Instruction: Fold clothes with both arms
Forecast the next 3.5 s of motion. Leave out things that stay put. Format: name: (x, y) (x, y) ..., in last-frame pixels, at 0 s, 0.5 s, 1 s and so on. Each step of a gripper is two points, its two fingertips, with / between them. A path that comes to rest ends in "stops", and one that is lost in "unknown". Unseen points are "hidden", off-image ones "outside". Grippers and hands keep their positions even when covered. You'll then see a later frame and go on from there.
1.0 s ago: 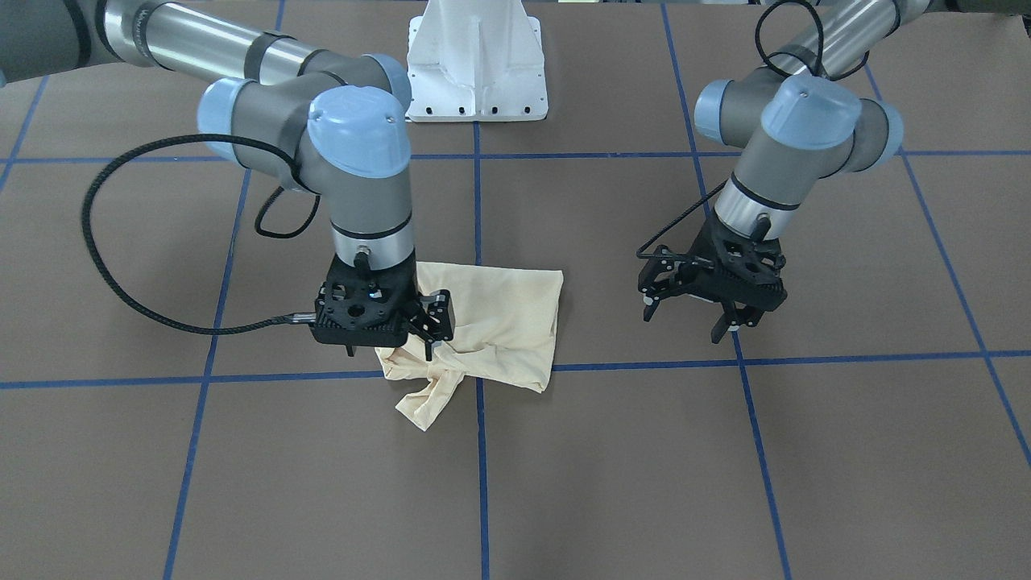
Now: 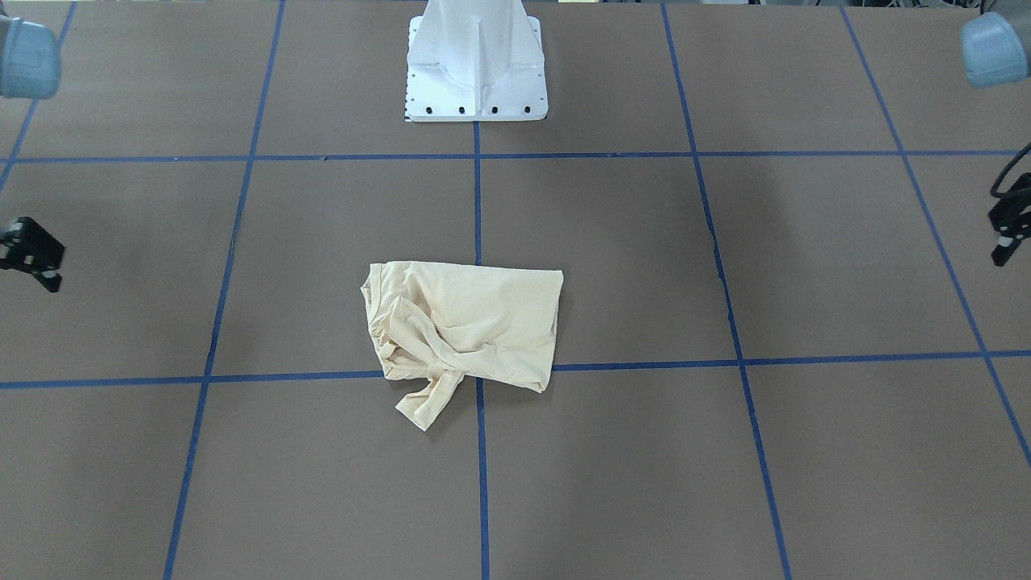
robot's left gripper: outside/(995, 264) outside outside outside stops
robot's right gripper: (67, 289)/outside outside outside outside stops

